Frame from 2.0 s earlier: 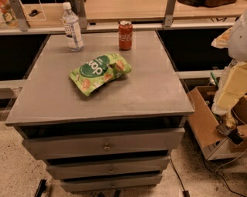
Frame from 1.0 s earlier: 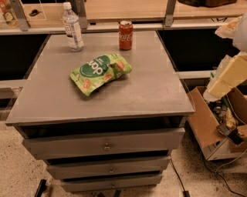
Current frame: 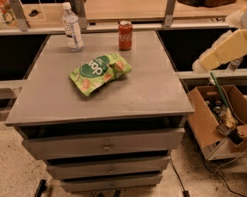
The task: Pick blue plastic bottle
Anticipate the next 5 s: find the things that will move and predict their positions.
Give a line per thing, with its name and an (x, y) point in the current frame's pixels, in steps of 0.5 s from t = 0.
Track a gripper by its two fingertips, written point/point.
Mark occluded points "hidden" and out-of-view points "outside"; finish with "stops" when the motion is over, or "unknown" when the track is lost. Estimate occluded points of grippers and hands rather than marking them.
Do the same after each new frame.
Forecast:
robot gripper: (197, 70)/(195, 66) (183, 57)/(180, 52) (169, 43)/(166, 38) (151, 31)/(149, 26) (127, 23)/(126, 20) (118, 21)/(117, 18) (115, 21)/(113, 17) (105, 21)/(104, 18) (92, 20)/(93, 18) (80, 20)/(82, 17) (73, 21)/(77, 18)

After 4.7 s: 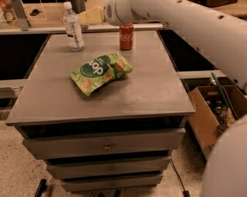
clear plastic bottle with white cap: (73, 28) (73, 28) (73, 28) (73, 28) (73, 28) (73, 28) (73, 28) (72, 29) (69, 29) (76, 27) (82, 24)
robot gripper: (76, 20)/(79, 17) (72, 22)/(76, 18) (69, 24)/(73, 20) (67, 26)/(71, 21) (62, 26)/(69, 20) (58, 25)/(66, 18) (53, 25)/(65, 17) (52, 24)/(64, 16) (56, 21)/(64, 17) (63, 18)/(70, 14) (70, 15)/(76, 12)

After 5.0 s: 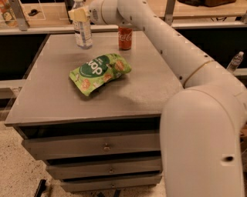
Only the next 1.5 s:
clear plastic bottle with white cap: (82, 24) (84, 23) (86, 21) (88, 20)
robot gripper: (70, 15)/(76, 12) (72, 11)/(78, 8) (75, 8)/(80, 5) (76, 5)/(81, 3)

